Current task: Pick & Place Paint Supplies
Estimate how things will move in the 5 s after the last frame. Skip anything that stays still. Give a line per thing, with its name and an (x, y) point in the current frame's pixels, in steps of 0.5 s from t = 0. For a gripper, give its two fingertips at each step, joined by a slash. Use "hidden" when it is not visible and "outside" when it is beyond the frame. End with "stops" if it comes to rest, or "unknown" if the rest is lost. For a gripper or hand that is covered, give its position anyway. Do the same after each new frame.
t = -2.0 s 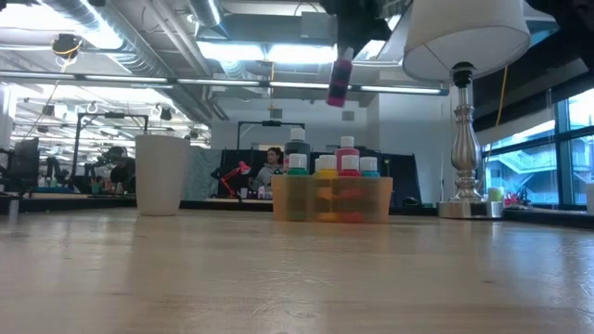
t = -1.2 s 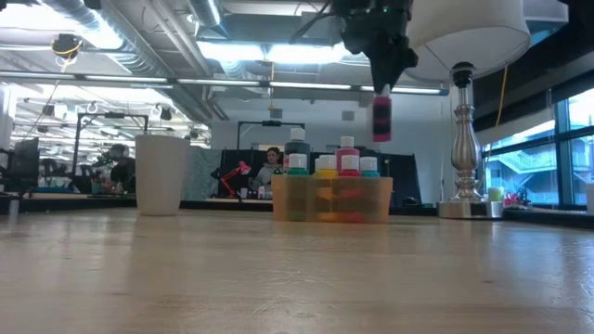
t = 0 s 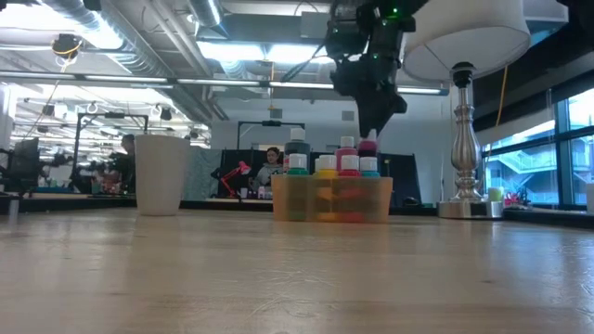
robot's left gripper: outside outside outside outside outside outside outside outside outside (123, 11)/(123, 11) outside
robot's right gripper: (363, 137)/(368, 140) (363, 157)/(369, 160) (363, 163)/(369, 166) (365, 170)/(371, 173) (354, 167)/(364, 173) (355, 150)/(365, 156) (347, 72)/(358, 84) outside outside outside outside

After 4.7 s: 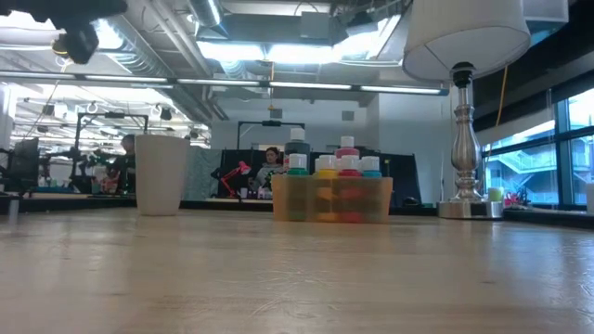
robot's left gripper: (126, 7)/(126, 7) outside outside (137, 62)/(137, 62) (151, 82)/(151, 82) stops
robot's right gripper: outside outside outside outside outside outside outside outside outside outside (544, 0)/(544, 0)

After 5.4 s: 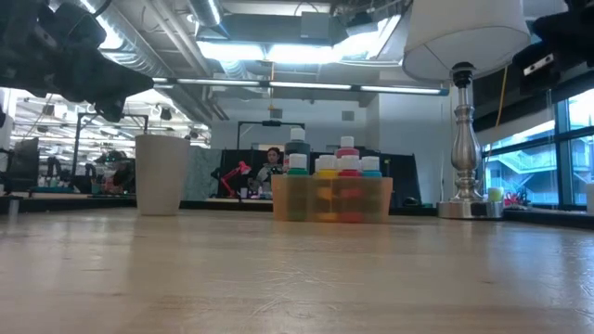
robot's left gripper: (151, 84)/(151, 84) (152, 84)/(151, 84) (152, 84)/(151, 84) (152, 84)/(151, 84) (152, 84)/(151, 84) (151, 84)/(151, 84) (151, 84)/(151, 84) (151, 82)/(151, 81) (147, 57)/(147, 57) stops
robot's right gripper: (539, 22)/(539, 22) (535, 42)/(535, 42) (507, 60)/(507, 60) (501, 72)/(501, 72) (504, 63)/(504, 64) stops

